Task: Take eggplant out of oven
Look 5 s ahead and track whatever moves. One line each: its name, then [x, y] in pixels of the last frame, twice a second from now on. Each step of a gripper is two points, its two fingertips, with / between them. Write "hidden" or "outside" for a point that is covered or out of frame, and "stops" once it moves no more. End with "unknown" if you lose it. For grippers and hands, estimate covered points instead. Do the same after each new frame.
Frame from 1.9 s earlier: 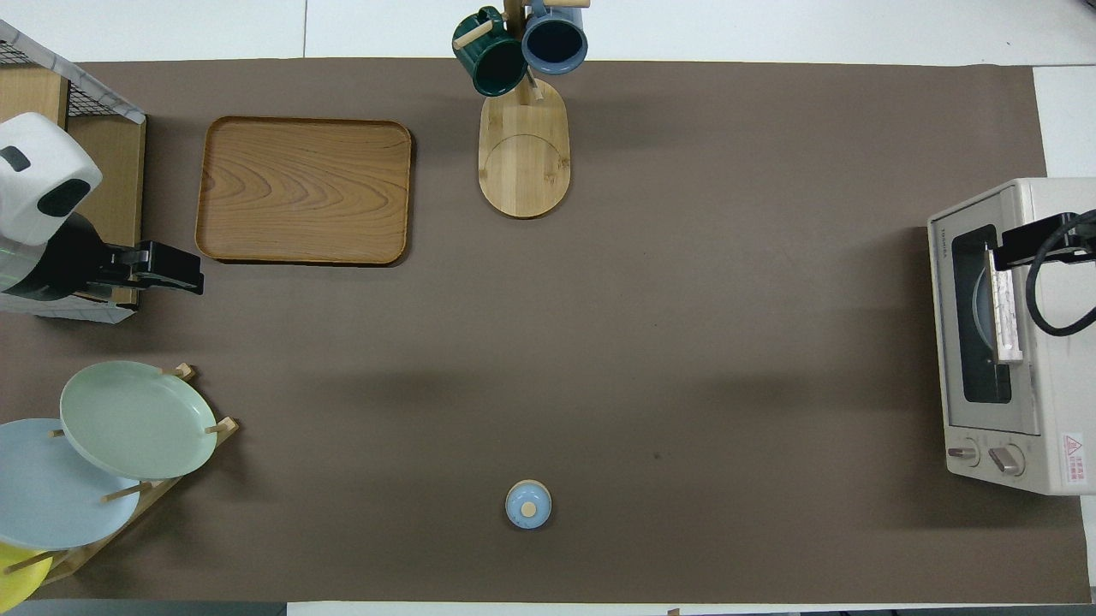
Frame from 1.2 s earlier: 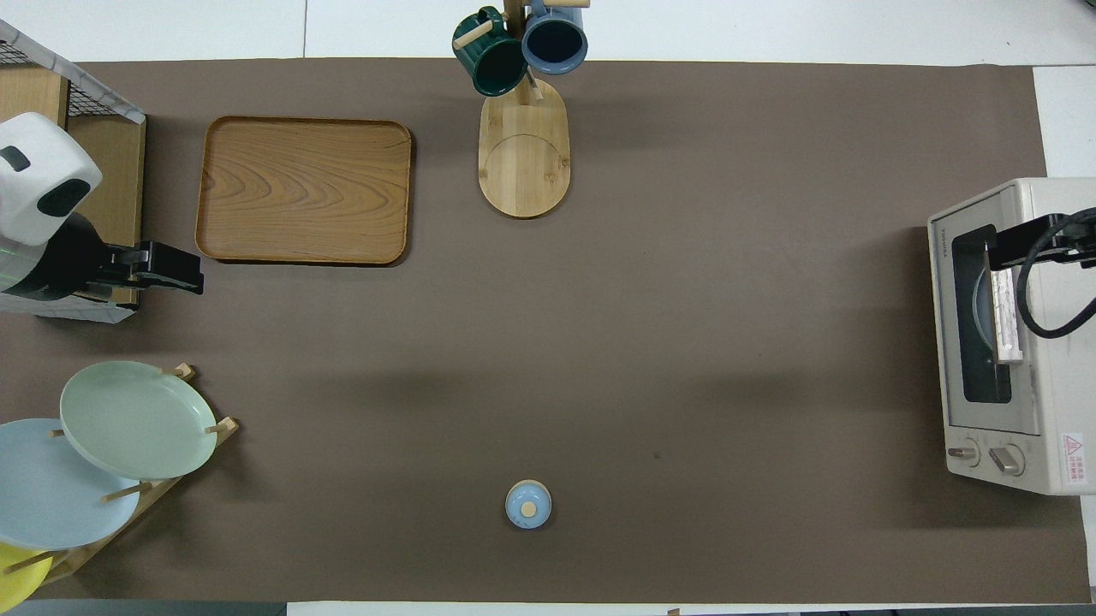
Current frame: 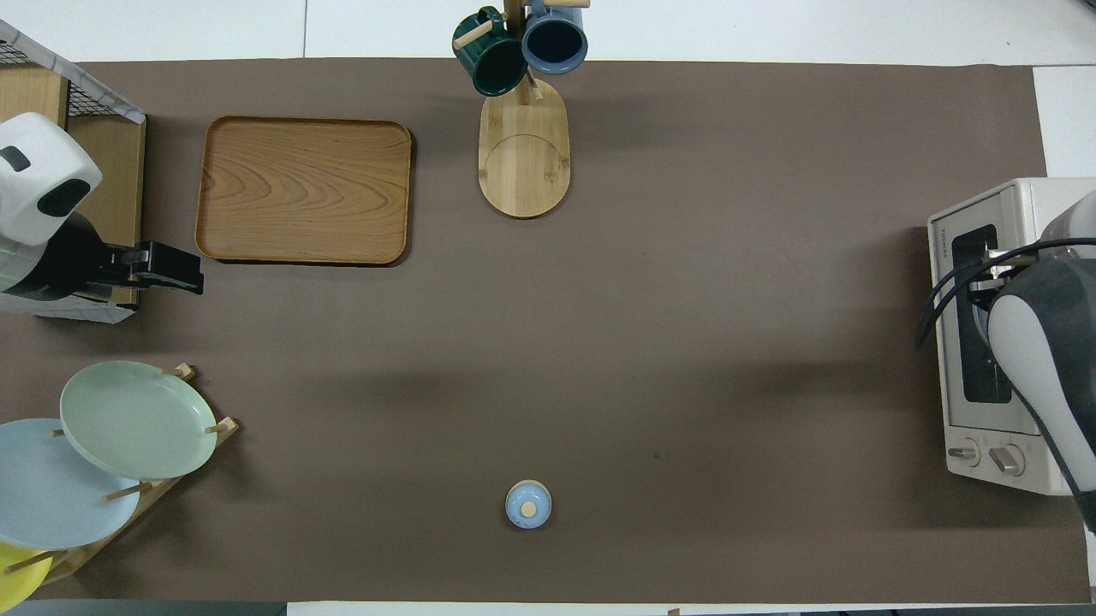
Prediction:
light blue plate: [1027, 308] hidden [1027, 308] hidden [1027, 308] hidden hidden [969, 301] [966, 301] hidden hidden
toaster oven door with glass window: [985, 313] [985, 313] [964, 313] [930, 315] [898, 319] [887, 322] stops
robot's right gripper: [999, 312]/[998, 312] [998, 316]/[997, 316] [968, 316]/[967, 316] [896, 319]/[895, 319] [834, 317]/[833, 317] [823, 308]/[821, 308] [903, 308]/[859, 305] [921, 316]/[877, 312] [910, 318]/[899, 318] [855, 306]/[853, 307] [705, 293]/[703, 293]

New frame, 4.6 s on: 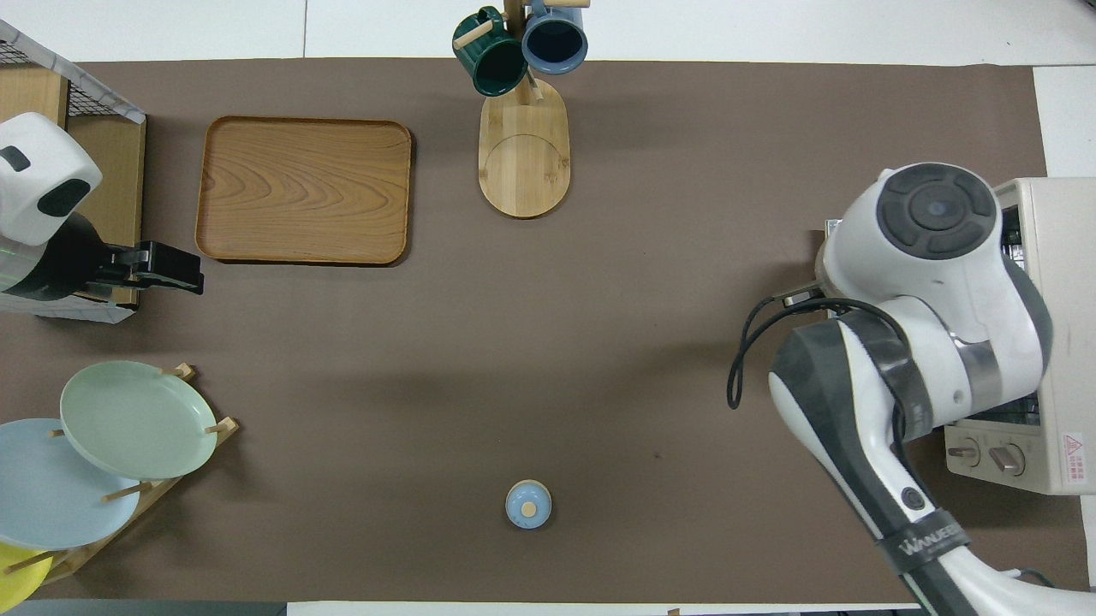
toaster oven door with glass window: [887, 322] [887, 322] [887, 322] [887, 322] [887, 322] [887, 322] [887, 322] [887, 322] [891, 321] [905, 318] [982, 313]
robot's left gripper: [192, 281]/[105, 285] [192, 281]/[105, 285] [192, 281]/[105, 285] [192, 281]/[105, 285] [192, 281]/[105, 285] [194, 281]/[108, 285] [301, 284]/[224, 283] [470, 282]/[403, 280] [574, 319]/[513, 314] [593, 330]/[534, 323] [576, 329]/[537, 325]
robot's right gripper: [828, 301]/[826, 302] [653, 293]/[651, 294] [530, 298]/[528, 298] [479, 315]/[477, 315] [498, 303]/[468, 302] [667, 265]/[652, 265] [780, 302]/[779, 302] [804, 323]/[803, 323] [821, 326]/[821, 326] [855, 319]/[854, 319] [992, 314]/[992, 314]

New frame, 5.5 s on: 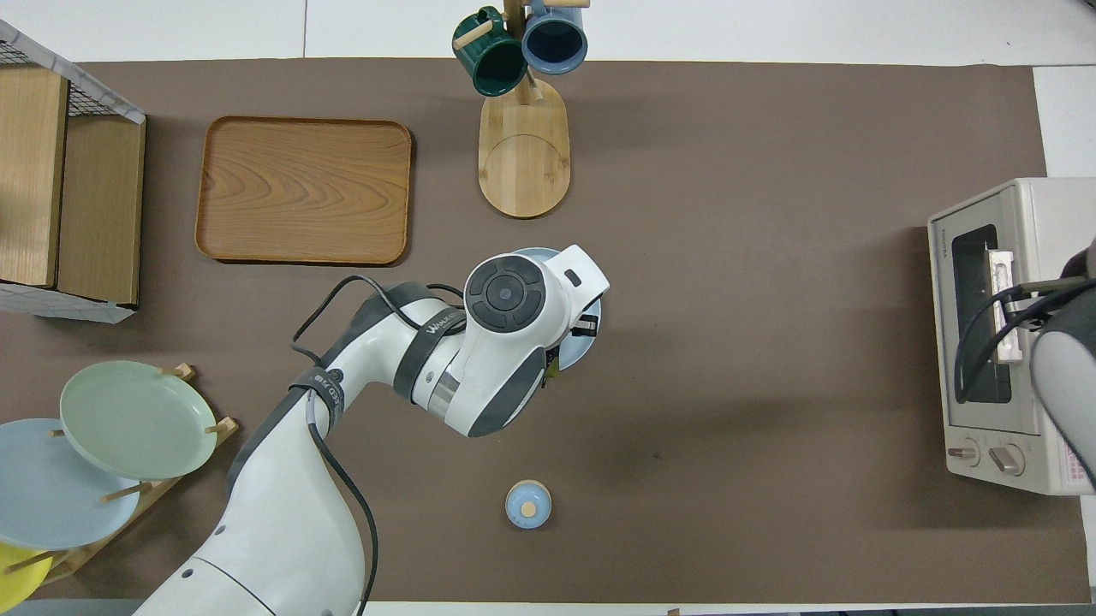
dark purple eggplant: [562, 320] [421, 245] [283, 200] [282, 188] [287, 186] [295, 192] stops
robot's left gripper: [561, 323]/[543, 322] [441, 257]/[421, 258] [274, 211]/[254, 214] [291, 194]/[273, 197] [297, 188]/[270, 192] [242, 174]/[175, 186] [141, 246]/[57, 262] [177, 284]/[93, 293] [157, 291]/[66, 304] [169, 282]/[80, 288] [167, 280]/[78, 286]
robot's right gripper: [1038, 322]/[1037, 322] [1093, 302]/[1048, 303] outside/[1024, 302] outside/[1035, 294] outside/[1024, 284] stops

